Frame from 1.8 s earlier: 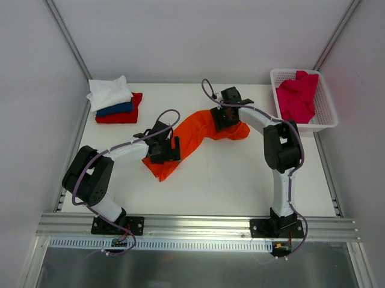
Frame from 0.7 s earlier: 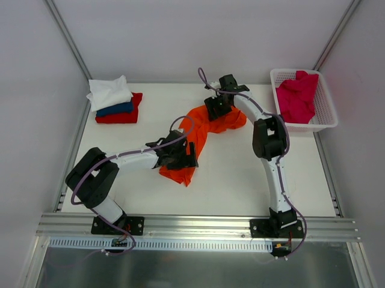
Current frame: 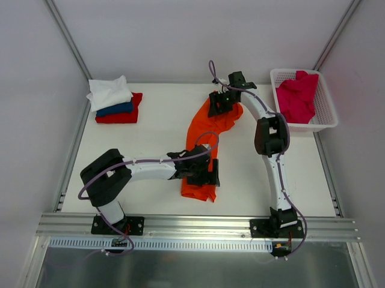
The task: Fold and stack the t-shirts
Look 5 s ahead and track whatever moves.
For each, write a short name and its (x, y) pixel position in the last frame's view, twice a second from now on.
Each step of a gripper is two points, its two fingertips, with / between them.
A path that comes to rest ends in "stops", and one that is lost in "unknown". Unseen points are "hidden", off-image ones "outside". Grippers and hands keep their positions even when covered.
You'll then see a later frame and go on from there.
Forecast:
orange t-shirt: (206, 144) (203, 146) (203, 146) (203, 146) (203, 146) (203, 146) (203, 146) (203, 146) (203, 146) (200, 145) (194, 142)
robot's left gripper: (201, 185)/(218, 186) (189, 180)/(208, 181) (178, 141)/(198, 140) (182, 115)/(199, 113) (191, 95)/(205, 93) (192, 104)/(204, 98) (198, 105)/(208, 98) (210, 108)/(217, 104) (212, 111)/(213, 111) (201, 110)/(201, 109) (186, 107)/(186, 107)
robot's right gripper: (209, 117)/(218, 115) (212, 117)/(221, 115) (218, 101)/(229, 97) (232, 114)/(246, 110) (237, 124)/(251, 120) (235, 125)/(248, 120) (234, 125)/(247, 121) (232, 128)/(245, 124) (234, 129)/(246, 124) (233, 130)/(245, 125) (232, 131)/(244, 127)

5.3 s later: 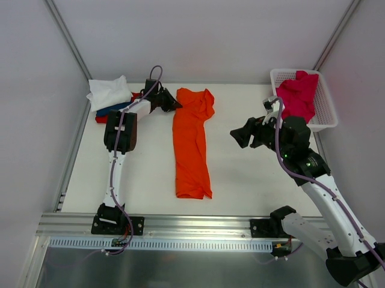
robot's left gripper: (181, 107)/(181, 107) (177, 107)/(186, 99) (172, 114)/(183, 105) (171, 113)/(185, 105) (158, 110)/(175, 106) (159, 136)/(177, 131) (163, 149)/(180, 143) (170, 162)/(187, 157) (173, 173)/(190, 168) (172, 181)/(187, 175) (178, 183)/(192, 177)
robot's right gripper: (231, 132)/(244, 127) (230, 132)/(242, 128) (223, 142)/(235, 139) (222, 141)/(234, 138) (220, 141)/(231, 138) (218, 148)/(230, 146) (219, 152)/(230, 151) (223, 167)/(235, 166) (220, 173)/(231, 173) (209, 174)/(220, 173) (215, 178)/(227, 178)

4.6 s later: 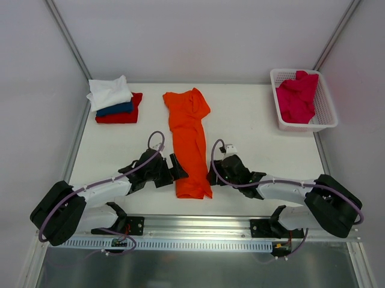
robot's left gripper: (172, 181)/(188, 175) (179, 183)/(193, 177) (180, 183)/(193, 177) (181, 183)/(193, 177) (181, 184)/(192, 178) (181, 186)/(189, 181) (176, 190)/(182, 185) (179, 188)/(185, 184) (182, 188)/(183, 187) (183, 190)/(183, 190) (182, 185)/(182, 185)
robot's right gripper: (207, 177)/(219, 175) (218, 177)/(231, 178) (217, 180)/(229, 181) (216, 183)/(226, 184) (207, 176)/(216, 177) (199, 173)/(205, 175) (199, 174)/(204, 176) (200, 177)/(205, 178) (205, 181)/(206, 181) (206, 183)/(206, 183) (207, 175)/(207, 175)

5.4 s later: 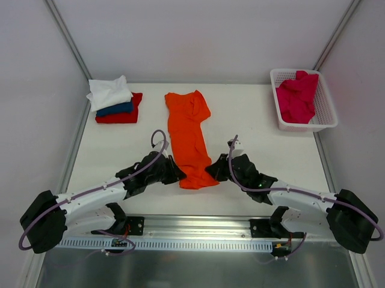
orange t-shirt: (189, 139) (189, 131) (188, 124) (187, 123) (187, 122) stops
robot's left gripper: (184, 175)/(185, 175) (181, 158)/(182, 158) (182, 139)/(182, 139) (182, 133)/(182, 132) (178, 130)/(178, 130) (175, 128)/(181, 125) (172, 123)/(184, 118) (175, 113)/(186, 107) (170, 124)/(182, 118) (167, 135)/(180, 130) (167, 150)/(180, 144)
robot's right gripper: (206, 168)/(206, 168) (207, 154)/(207, 154) (202, 137)/(202, 137) (200, 126)/(200, 126) (198, 125)/(198, 125) (195, 124)/(198, 124) (195, 123)/(198, 123) (200, 120)/(203, 121) (207, 118)/(210, 119) (197, 132)/(199, 132) (193, 137)/(193, 137)

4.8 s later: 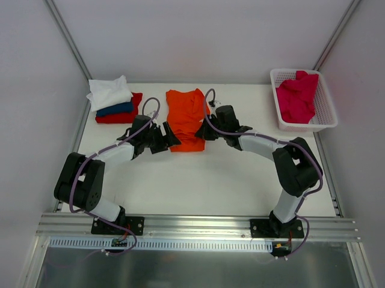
robot's right gripper: (196, 135)/(196, 135) (190, 141)/(190, 141) (184, 140)/(184, 140) (183, 138)/(183, 138) (188, 123)/(188, 123) (201, 115)/(201, 115) (211, 126)/(214, 127) (204, 141)/(213, 142) (201, 143)/(210, 144) (200, 144)/(209, 145) (198, 145)/(203, 145)

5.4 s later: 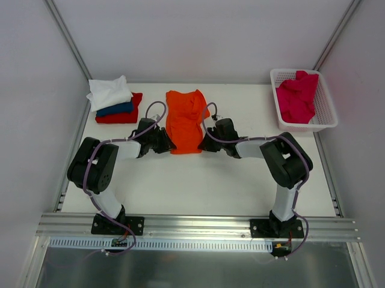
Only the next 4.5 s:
orange t-shirt: (186, 121) (188, 129) (189, 138) (189, 138) (189, 132) (189, 126) (190, 120) (192, 111) (194, 107) (194, 105)
robot's left gripper: (173, 148)/(176, 147) (179, 155)/(179, 155) (182, 167)/(182, 167) (180, 159)/(181, 159) (177, 141)/(178, 141) (177, 127)/(177, 126) (176, 115)/(177, 115) (179, 104)/(179, 104) (175, 95)/(189, 88) (171, 108)/(185, 101)
robot's right gripper: (199, 147)/(199, 147) (200, 154)/(200, 154) (200, 166)/(200, 166) (204, 155)/(204, 155) (205, 140)/(205, 140) (204, 123)/(204, 123) (201, 112)/(201, 112) (206, 105)/(206, 105) (207, 99)/(214, 101) (209, 113)/(217, 115)

